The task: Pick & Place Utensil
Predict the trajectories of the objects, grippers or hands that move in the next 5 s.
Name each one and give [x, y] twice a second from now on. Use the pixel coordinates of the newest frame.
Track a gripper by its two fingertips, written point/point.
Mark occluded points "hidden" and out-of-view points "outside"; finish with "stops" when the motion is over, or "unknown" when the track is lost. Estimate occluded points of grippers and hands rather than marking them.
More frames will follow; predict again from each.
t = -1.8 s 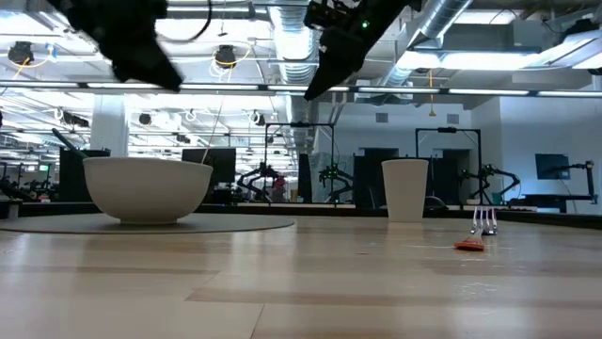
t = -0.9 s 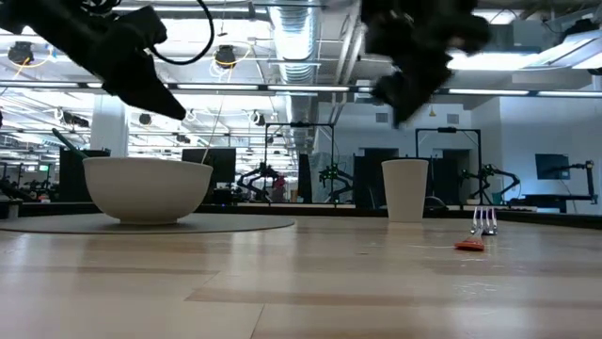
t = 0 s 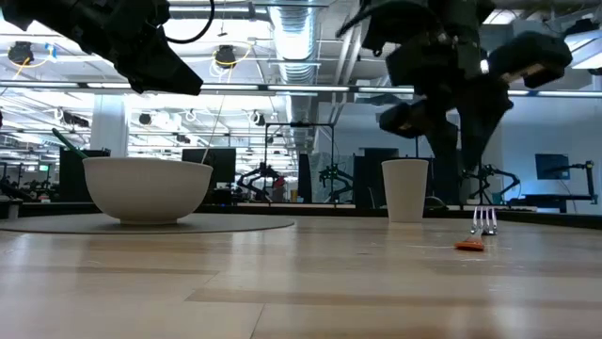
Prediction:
orange-handled fork: [476, 232] [476, 232] [476, 232] [476, 232] [470, 232] [455, 232] [446, 232] [439, 232] [442, 233] stops
robot's right gripper: [470, 168]/[451, 173] [479, 185]/[463, 190] [499, 186]/[477, 190] [487, 189]/[467, 190] [483, 191]/[463, 192] [500, 238]/[481, 235] [475, 224]/[455, 221] [460, 231]/[440, 228] [448, 241]/[427, 237] [444, 203]/[424, 201] [458, 248]/[437, 244]

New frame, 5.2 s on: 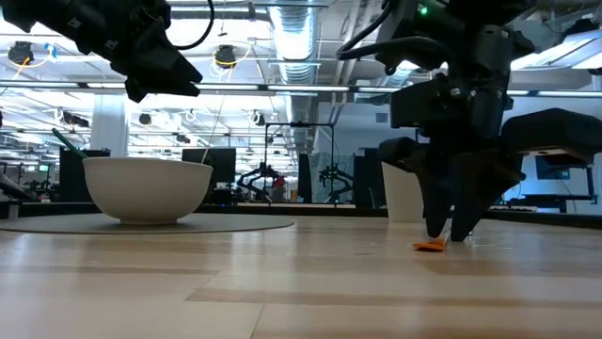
orange-handled fork: [446, 233] [413, 216] [333, 156] [252, 97] [234, 61] [177, 59] [146, 108] [125, 156] hidden [292, 224] [331, 221]
white ribbed bowl: [148, 190] [148, 190] [148, 190] [148, 190] [148, 190] [148, 190] [148, 190] [153, 190] [143, 185] [170, 169] [155, 173]
green-handled spoon: [105, 172] [105, 172] [105, 172] [105, 172] [105, 172] [105, 172] [105, 172] [112, 172] hidden [243, 214] [222, 199]
robot's left gripper: [198, 93]/[200, 81] [198, 93]/[200, 82] [200, 90]/[202, 78] [219, 39]/[220, 20] outside stops
robot's right gripper: [455, 252]/[435, 248] [410, 226]/[407, 226] [297, 144]/[297, 144] [239, 85]/[239, 85] [227, 44]/[227, 44] [169, 51]/[169, 51] [135, 103]/[135, 103] [142, 123]/[144, 123] [143, 128]/[148, 128] [162, 160]/[165, 159] [150, 147]/[151, 147]

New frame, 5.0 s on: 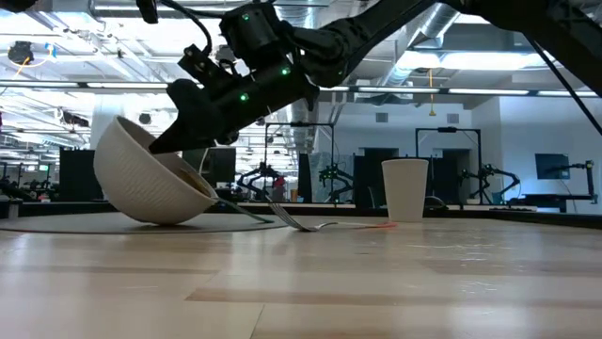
white ribbed bowl: [155, 173] [155, 173] [155, 173] [155, 173] [148, 176] [117, 188] stops
green-handled spoon: [222, 199] [222, 199] [222, 199] [222, 199] [223, 194] [235, 222] stops
robot's left gripper: outside outside [202, 43]/[201, 26] [181, 95]/[177, 77] [158, 134]/[159, 130] [140, 150]/[141, 148] [146, 145]/[146, 144] [164, 122]/[164, 121] [211, 69]/[211, 66] [262, 100]/[265, 90] [268, 175]/[274, 168]
robot's right gripper: [150, 147]/[151, 147] [146, 129]/[147, 129] [217, 90]/[217, 90] outside outside outside outside [418, 84]/[418, 84] [416, 75]/[416, 75] [377, 125]/[377, 126] [368, 170]/[368, 170]

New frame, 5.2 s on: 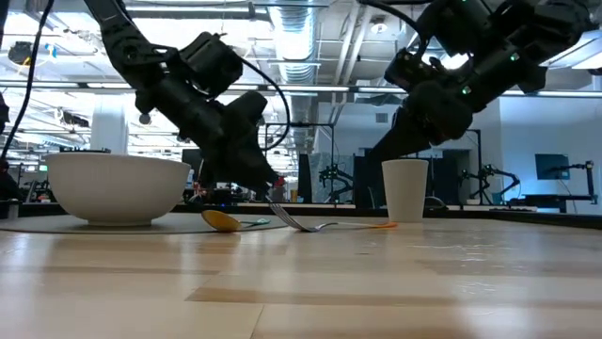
white ribbed bowl: [118, 189] [118, 189] [118, 189] [126, 184] [136, 183] [133, 188] [129, 190] stops
green-handled spoon: [235, 222] [235, 222] [235, 222] [234, 222] [232, 222] [233, 178] [208, 141] [165, 132] [160, 177] [162, 185] [162, 185]
round gray placemat: [137, 223] [137, 223] [137, 223] [137, 223] [152, 223] [162, 222] stops
robot's left gripper: [266, 187]/[272, 180] [265, 156]/[273, 147] [245, 182]/[256, 174] [233, 223]/[246, 219] [238, 224]/[241, 223] [245, 192]/[246, 192] [213, 103]/[213, 103] [174, 126]/[174, 126] [160, 174]/[160, 174] [159, 175]/[160, 175] [197, 93]/[197, 86]
robot's right gripper: [363, 163]/[364, 163] [361, 160]/[361, 160] [361, 160]/[361, 161] [361, 160]/[361, 161] [361, 160]/[361, 161] [362, 162]/[363, 163] [365, 165]/[365, 166] [364, 164]/[364, 165] [364, 164]/[364, 165] [364, 164]/[364, 165] [345, 191]/[345, 191]

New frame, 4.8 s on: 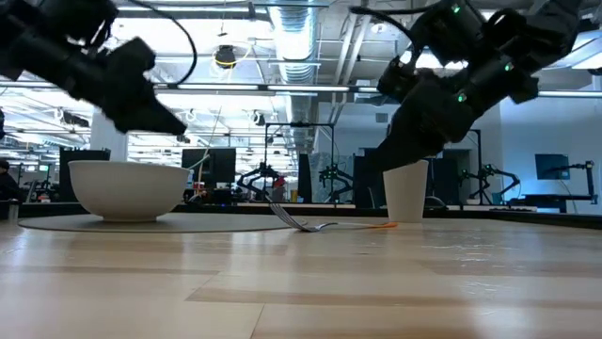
orange-handled fork: [331, 221] [328, 221] [324, 219] [312, 207] [301, 189] [266, 115] [271, 59] [260, 17] [241, 13] [237, 6] [229, 11]
robot's left gripper: [182, 132]/[184, 129] [193, 68]/[191, 60] [184, 44]/[178, 33] [186, 26]/[180, 14] [192, 58]/[188, 45] outside outside [230, 22]/[230, 12] [234, 15]/outside [235, 2]/outside outside
robot's right gripper: [359, 174]/[358, 176] [324, 227]/[323, 225] [322, 240]/[322, 239] [307, 229]/[307, 229] [269, 185]/[269, 185] [234, 104]/[234, 105] [261, 85]/[262, 85] outside outside outside outside

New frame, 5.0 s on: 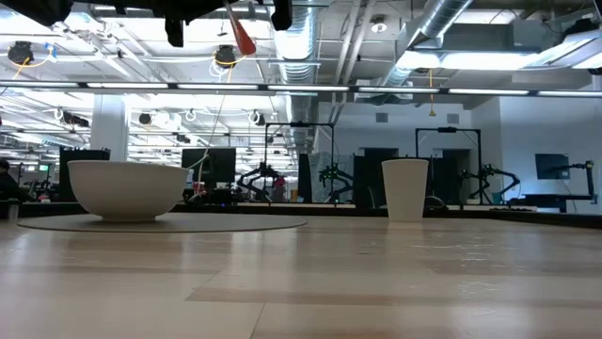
orange-handled fork: [229, 11] [217, 13] [136, 68] [136, 85] [136, 102] [148, 91] [165, 91] [171, 90] [176, 79] [182, 73] [176, 72]
robot's left gripper: outside outside [161, 76]/[161, 76] [145, 112]/[146, 111] [150, 117]/[151, 116] [164, 106]/[164, 106] [181, 96]/[181, 95] [183, 101]/[184, 100] [195, 85]/[195, 85] [195, 84]/[195, 82] [191, 83]/[193, 78]
robot's right gripper: outside outside [275, 13]/[279, 19] [236, 41]/[239, 46] [173, 90]/[176, 83] [138, 67]/[144, 63] [145, 72]/[148, 63] [161, 80]/[165, 71] [155, 73]/[159, 64] [175, 76]/[177, 69] [175, 59]/[175, 58]

